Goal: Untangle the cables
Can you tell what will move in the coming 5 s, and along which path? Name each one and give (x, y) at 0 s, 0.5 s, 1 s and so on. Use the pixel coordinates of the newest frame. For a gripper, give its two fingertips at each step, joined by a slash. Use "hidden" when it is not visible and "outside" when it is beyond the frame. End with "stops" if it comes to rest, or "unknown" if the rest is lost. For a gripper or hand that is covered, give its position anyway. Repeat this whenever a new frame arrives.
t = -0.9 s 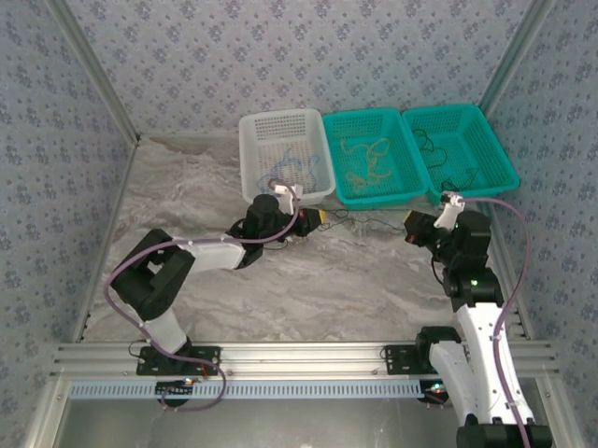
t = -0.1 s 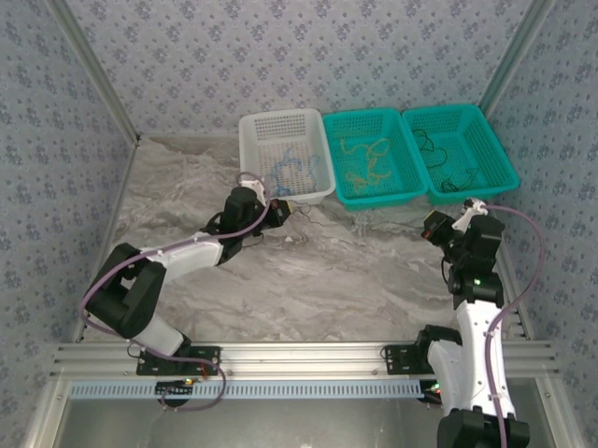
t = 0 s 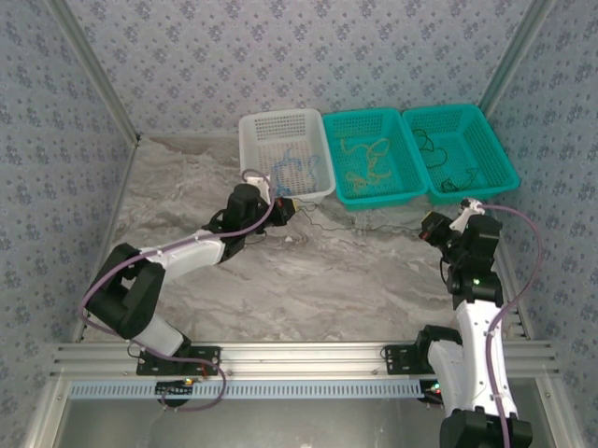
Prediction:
thin black cable: (355, 224) (414, 175) (437, 142) (436, 140) (438, 148) (443, 154) (445, 165) (447, 175) stops
robot's left gripper: (293, 204)/(294, 204) (301, 203)/(314, 203) (289, 206)/(314, 203) (278, 208)/(304, 204) (277, 213)/(303, 208) (281, 213)/(306, 207) (280, 214)/(306, 209) (248, 207)/(279, 203) (166, 222)/(199, 211) (163, 223)/(195, 215) (167, 228)/(198, 223)
robot's right gripper: (428, 215)/(428, 215) (448, 156)/(448, 156) (502, 49)/(502, 49) (497, 74)/(497, 74) (537, 27)/(537, 27) (485, 73)/(485, 73) (475, 129)/(478, 129) (450, 151)/(485, 155) (437, 192)/(472, 206) (424, 220)/(456, 235) (413, 212)/(446, 220)

